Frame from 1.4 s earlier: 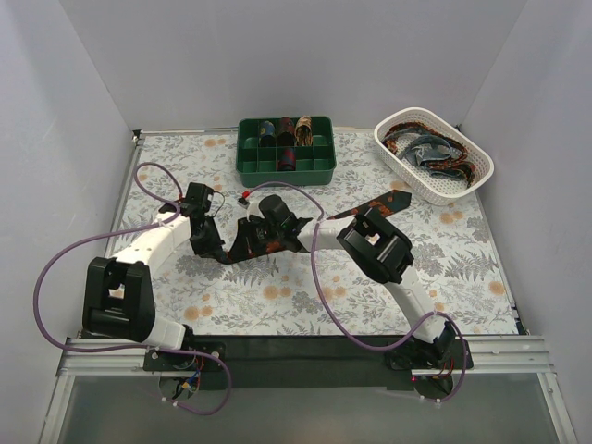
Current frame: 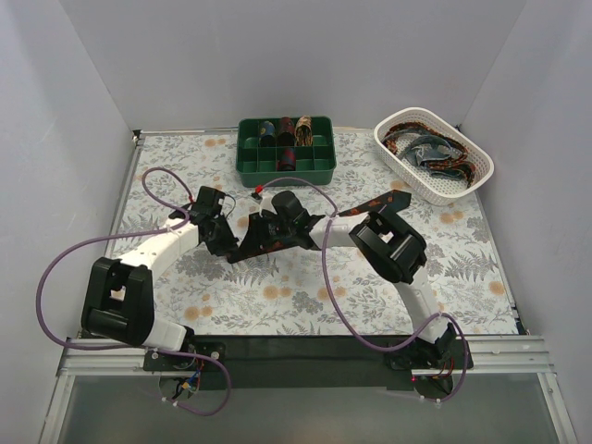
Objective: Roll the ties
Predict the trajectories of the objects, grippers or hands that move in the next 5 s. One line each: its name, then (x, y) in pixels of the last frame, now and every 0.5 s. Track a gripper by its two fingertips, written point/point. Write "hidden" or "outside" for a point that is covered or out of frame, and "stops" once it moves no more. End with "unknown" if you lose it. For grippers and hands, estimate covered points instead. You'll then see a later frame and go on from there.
robot's left gripper: (233, 252)/(237, 250) (234, 254)/(247, 247) (238, 250)/(251, 243) (238, 249)/(252, 241) (239, 246)/(253, 237) (240, 242)/(254, 234) (244, 240)/(254, 233) (246, 240)/(255, 234) (240, 239)/(254, 233) (226, 232)/(250, 242) (236, 240)/(250, 256)
robot's right gripper: (238, 250)/(243, 248) (251, 242)/(256, 241) (255, 240)/(263, 238) (255, 242)/(265, 240) (258, 240)/(268, 238) (258, 240)/(268, 238) (253, 240)/(262, 239) (252, 242)/(259, 242) stops

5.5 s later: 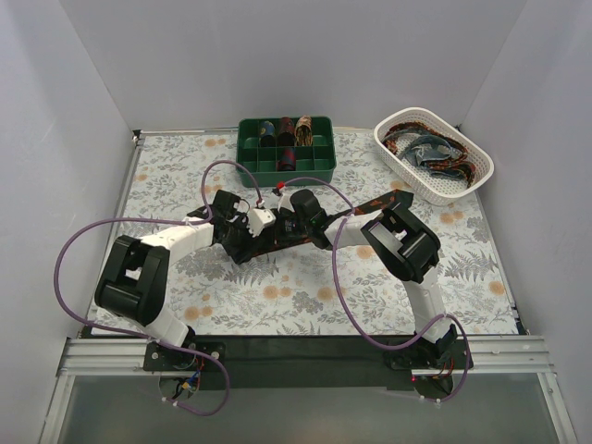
robot's left gripper: (242, 247)/(250, 259) (243, 249)/(249, 258) (243, 250)/(248, 259) (244, 250)/(249, 260) (241, 247)/(250, 263) (237, 223)/(258, 237) (231, 253)/(254, 247) (238, 255)/(253, 249) (238, 260)/(254, 253) (245, 258)/(251, 255) (243, 253)/(248, 252)
robot's right gripper: (252, 245)/(256, 245) (254, 242)/(261, 242) (253, 242)/(259, 242) (257, 248)/(258, 248) (261, 253)/(262, 253) (262, 253)/(264, 253) (262, 253)/(264, 253) (262, 253)/(264, 253) (262, 252)/(263, 252) (261, 250)/(262, 250) (261, 249)/(268, 247)

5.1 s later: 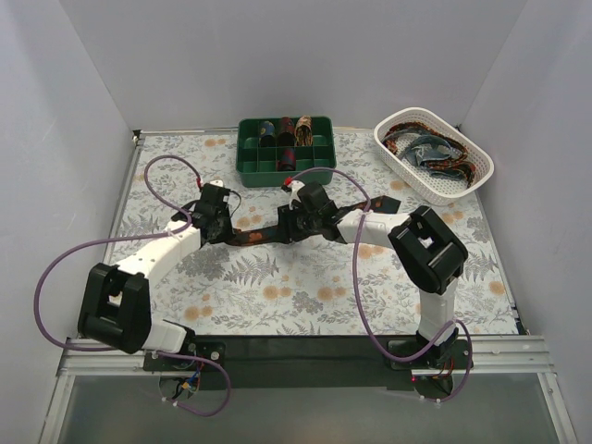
dark tie with orange flowers: (316, 223) (304, 226) (304, 227) stops
robot's left gripper: (223, 236)/(228, 235) (211, 236)/(217, 237) (221, 233)/(226, 235) (222, 233)/(226, 235) (217, 233)/(221, 236) (215, 233)/(219, 236) (209, 233)/(213, 236) (204, 230)/(208, 232) (210, 232)/(214, 235) (221, 233)/(227, 238) (227, 235)/(236, 241)
robot's right gripper: (274, 239)/(283, 236) (278, 236)/(287, 233) (289, 237)/(298, 235) (295, 238)/(304, 236) (306, 225)/(314, 224) (318, 218)/(322, 218) (317, 223)/(321, 224) stops

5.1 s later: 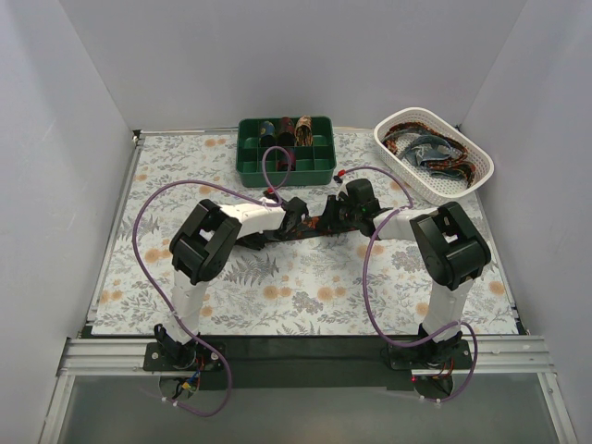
robot's left gripper: (228, 235)/(238, 242) (232, 232)/(245, 239) (234, 231)/(247, 238) (237, 227)/(257, 234) (215, 220)/(243, 215) (202, 238)/(224, 224) (209, 235)/(230, 224) (207, 232)/(228, 220) (215, 234)/(234, 221) (227, 242)/(244, 230) (240, 244)/(257, 233)
robot's right gripper: (315, 226)/(318, 226) (315, 226)/(318, 226) (314, 226)/(318, 226) (314, 226)/(318, 226) (314, 227)/(319, 227) (297, 219)/(307, 217) (258, 229)/(268, 227) (268, 237)/(278, 236) (296, 235)/(305, 234) (283, 222)/(291, 220) (274, 233)/(281, 232)

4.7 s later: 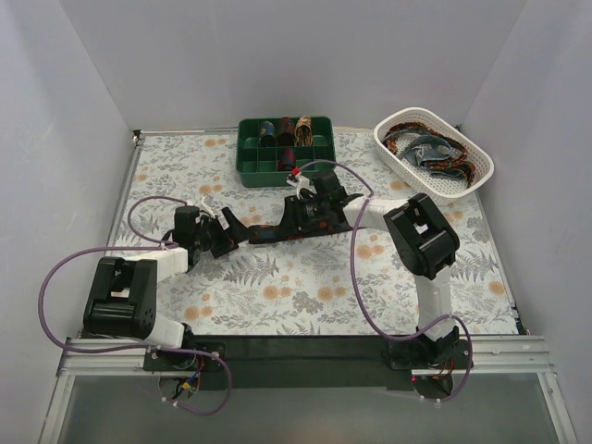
robot's left gripper: (238, 245)/(255, 234) (244, 240)/(261, 230) (248, 238)/(264, 229) (250, 237)/(265, 228) (254, 234)/(268, 227) (257, 233)/(266, 228) (258, 236)/(263, 233) (258, 238)/(263, 235) (257, 239)/(261, 235) (249, 236)/(254, 232) (232, 226)/(239, 224)
robot's right gripper: (275, 234)/(282, 233) (273, 231)/(277, 231) (272, 229)/(274, 229) (272, 231)/(274, 230) (271, 230)/(274, 230) (271, 230)/(274, 230) (284, 222)/(289, 221) (318, 222)/(327, 221) (325, 226)/(333, 226) (321, 230)/(328, 231) (322, 232)/(335, 232)

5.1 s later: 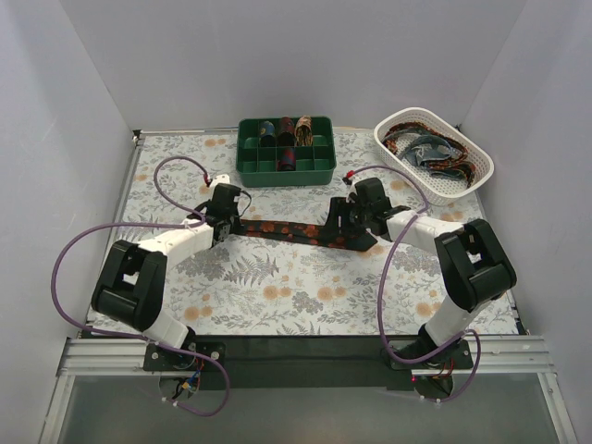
dark tie with orange flowers: (307, 234) (313, 234) (317, 234) (317, 234) (313, 233) (309, 233) (309, 232) (320, 229) (327, 228) stops
robot's left gripper: (227, 224)/(235, 223) (226, 223)/(233, 224) (237, 225)/(243, 227) (239, 227)/(255, 234) (245, 223)/(269, 232) (251, 212)/(282, 219) (222, 205)/(254, 200) (209, 221)/(239, 211) (200, 241)/(228, 226) (204, 244)/(229, 228) (206, 242)/(231, 226)
robot's right gripper: (323, 231)/(338, 230) (329, 237)/(344, 236) (329, 239)/(344, 238) (329, 240)/(344, 239) (328, 240)/(343, 239) (320, 234)/(334, 231) (315, 240)/(327, 238) (341, 233)/(353, 232) (315, 213)/(333, 195) (279, 239)/(284, 211) (272, 248)/(274, 220)

